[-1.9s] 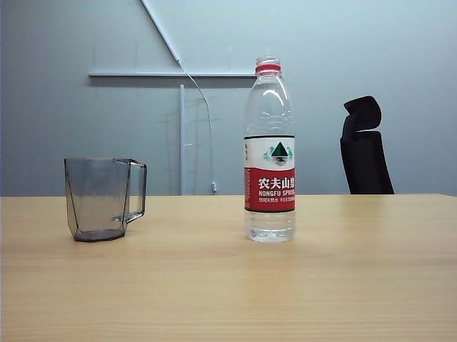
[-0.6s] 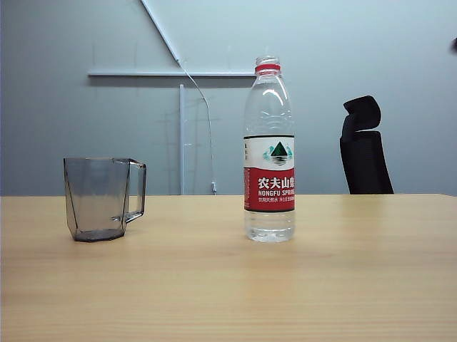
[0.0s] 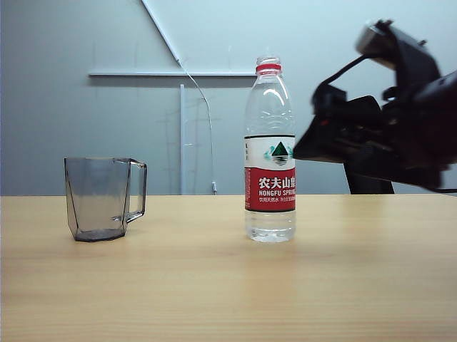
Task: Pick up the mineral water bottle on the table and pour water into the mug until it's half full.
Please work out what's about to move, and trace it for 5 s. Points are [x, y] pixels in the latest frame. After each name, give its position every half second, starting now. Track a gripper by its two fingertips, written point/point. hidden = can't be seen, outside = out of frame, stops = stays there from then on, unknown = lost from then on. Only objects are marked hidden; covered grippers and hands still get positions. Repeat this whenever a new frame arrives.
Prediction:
clear water bottle with red label: [269, 150] [269, 150] [269, 150] [270, 150] [271, 150] [264, 149] [213, 131] [187, 130] [179, 134] [183, 138] [185, 146]
robot's right gripper: [297, 150]/[356, 166] [248, 158]/[300, 168] [234, 170]/[285, 176] [240, 172]/[291, 177] [248, 172]/[283, 175] [243, 170]/[272, 171] [192, 162]/[218, 153] [186, 160]/[207, 146] [185, 164]/[201, 144] [195, 166]/[206, 143] [195, 166]/[206, 143]

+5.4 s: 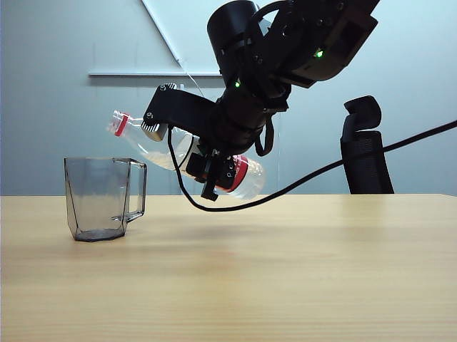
clear water bottle with red label: [187, 152] [188, 151] [190, 149] [193, 148] [194, 146] [193, 144] [195, 143] stops
robot's right gripper: [200, 179]/[209, 154] [203, 178]/[209, 152] [210, 170]/[212, 143] [212, 169]/[213, 141] [213, 165]/[213, 138] [209, 156]/[209, 131] [213, 159]/[211, 135] [216, 157]/[214, 132] [218, 155]/[215, 131] stops

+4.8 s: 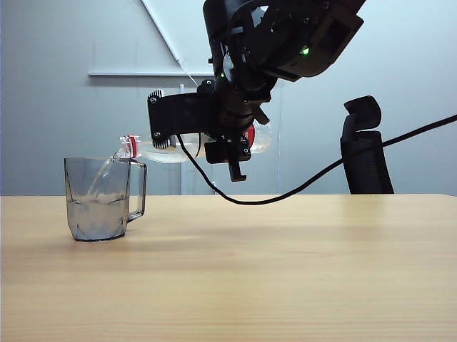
clear water bottle with red label: [196, 141] [195, 137] [190, 130] [206, 70] [262, 100] [265, 125] [266, 139] [266, 148] stops
robot's right gripper: [217, 153]/[213, 129] [215, 153]/[213, 128] [206, 150]/[212, 126] [202, 92]/[226, 86] [245, 123]/[267, 125] [248, 146]/[270, 149] [247, 160]/[269, 163] [248, 168]/[270, 171] [245, 171]/[274, 174] [237, 180]/[285, 184] [239, 159]/[289, 165]

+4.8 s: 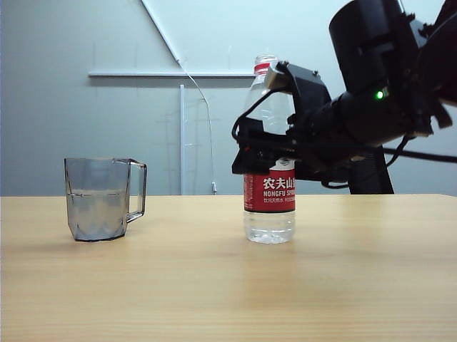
robot's right gripper: [236, 170]/[285, 175] [256, 167]/[308, 172] [286, 136]/[341, 150] [350, 34]/[350, 34] [434, 10]/[434, 11] [451, 12]/[451, 12] [451, 14]/[452, 15] outside outside outside outside

